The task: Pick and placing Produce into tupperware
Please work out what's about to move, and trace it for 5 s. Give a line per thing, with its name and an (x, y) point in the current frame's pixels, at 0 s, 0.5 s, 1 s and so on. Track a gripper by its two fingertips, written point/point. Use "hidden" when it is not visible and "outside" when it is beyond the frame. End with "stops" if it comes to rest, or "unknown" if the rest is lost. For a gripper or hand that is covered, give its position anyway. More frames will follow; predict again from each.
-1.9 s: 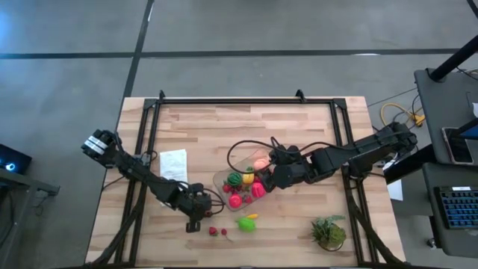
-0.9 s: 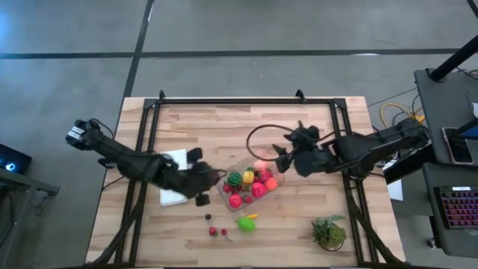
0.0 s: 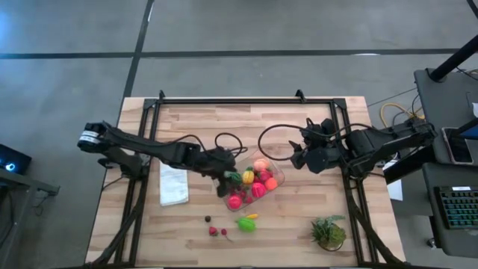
small dark berry: (208, 219) (208, 219) hidden hidden hidden hidden hidden hidden hidden hidden (238, 190)
robot's left gripper: (238, 170)/(240, 181) (216, 189)/(216, 200) (207, 212)/(208, 224) (211, 215)/(211, 227) (211, 215)/(211, 224) (211, 217)/(211, 221) (205, 214)/(205, 218) (226, 175)/(227, 180) (241, 176)/(244, 181) (235, 180)/(237, 191) (211, 217)/(210, 227)

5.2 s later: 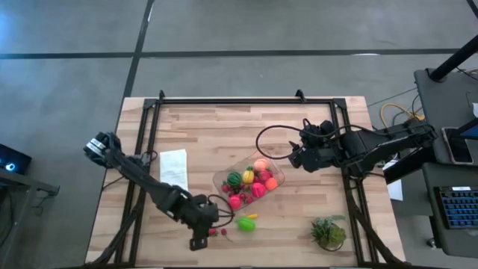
red toy strawberry: (213, 232) hidden hidden hidden hidden hidden hidden (224, 225) stops
robot's left gripper: (210, 225)/(210, 235) (210, 231)/(212, 240) (213, 224)/(213, 238) (214, 223)/(213, 237) (213, 222)/(212, 235) (214, 221)/(213, 234) (213, 223)/(213, 230) (215, 224)/(215, 230) (218, 221)/(220, 227) (222, 216)/(224, 228) (224, 214)/(227, 227)

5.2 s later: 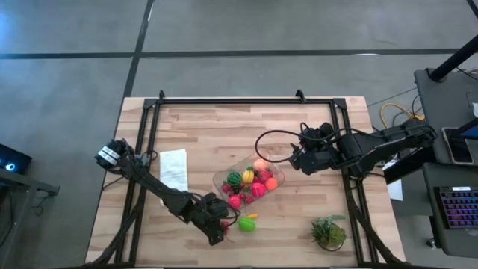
red toy strawberry: (223, 224) (223, 223) (224, 224) (226, 228) (226, 226) (225, 223) (216, 215) (219, 207) (226, 199) (232, 193) (232, 193)
red cherry with stem: (224, 232) (224, 232) (223, 236) (220, 245) stops
robot's left gripper: (226, 215)/(228, 228) (225, 215)/(227, 228) (223, 217)/(226, 229) (225, 219)/(228, 232) (226, 215)/(228, 228) (226, 216)/(227, 224) (217, 212)/(218, 219) (222, 177)/(225, 184) (230, 177)/(236, 186) (220, 215)/(219, 227) (216, 239)/(214, 252)

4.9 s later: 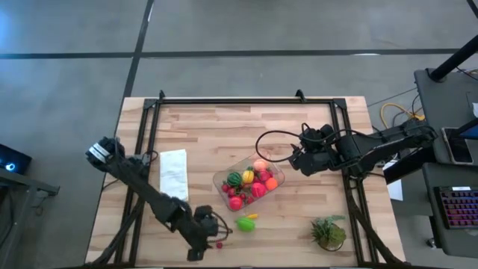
red cherry with stem: (220, 245) hidden hidden hidden hidden hidden hidden hidden hidden hidden (235, 191)
robot's left gripper: (215, 234)/(212, 247) (221, 239)/(220, 253) (221, 243)/(219, 257) (223, 243)/(222, 256) (224, 244)/(223, 257) (223, 244)/(223, 253) (222, 245)/(222, 250) (219, 240)/(219, 244) (216, 216)/(216, 219) (232, 183)/(233, 185) (234, 171)/(236, 175)

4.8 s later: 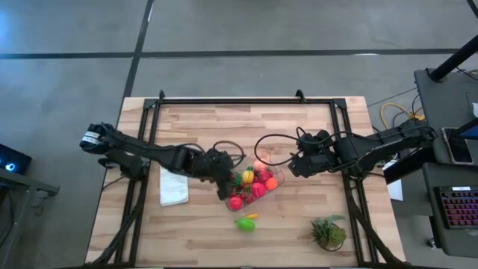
robot's left gripper: (233, 174)/(235, 177) (236, 170)/(239, 176) (221, 216)/(220, 224) (238, 217)/(238, 226) (249, 222)/(248, 231) (242, 208)/(241, 216) (239, 213)/(237, 220) (233, 213)/(228, 220) (227, 202)/(223, 209) (247, 182)/(246, 191) (248, 190)/(247, 206)
robot's right gripper: (292, 153)/(301, 144) (288, 149)/(298, 141) (288, 149)/(298, 140) (288, 155)/(297, 146) (290, 164)/(298, 154) (293, 173)/(301, 163) (284, 168)/(292, 158) (282, 165)/(290, 158) (276, 167)/(284, 159) (279, 167)/(286, 154) (288, 156)/(298, 138)

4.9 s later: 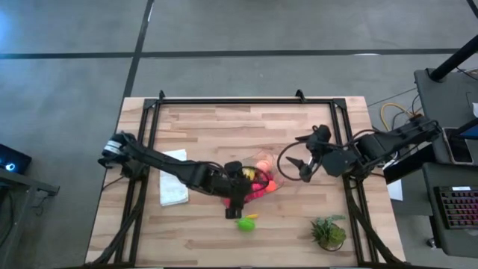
light green toy fruit: (246, 224) hidden hidden hidden hidden hidden hidden hidden hidden hidden (248, 180)
robot's left gripper: (248, 184)/(249, 199) (248, 218)/(244, 233) (247, 219)/(245, 233) (247, 217)/(246, 231) (248, 220)/(246, 234) (248, 221)/(246, 234) (248, 221)/(246, 234) (247, 220)/(246, 234) (247, 221)/(246, 232) (246, 220)/(245, 231) (245, 175)/(247, 186)
robot's right gripper: (287, 157)/(296, 139) (295, 157)/(305, 141) (297, 159)/(307, 143) stops

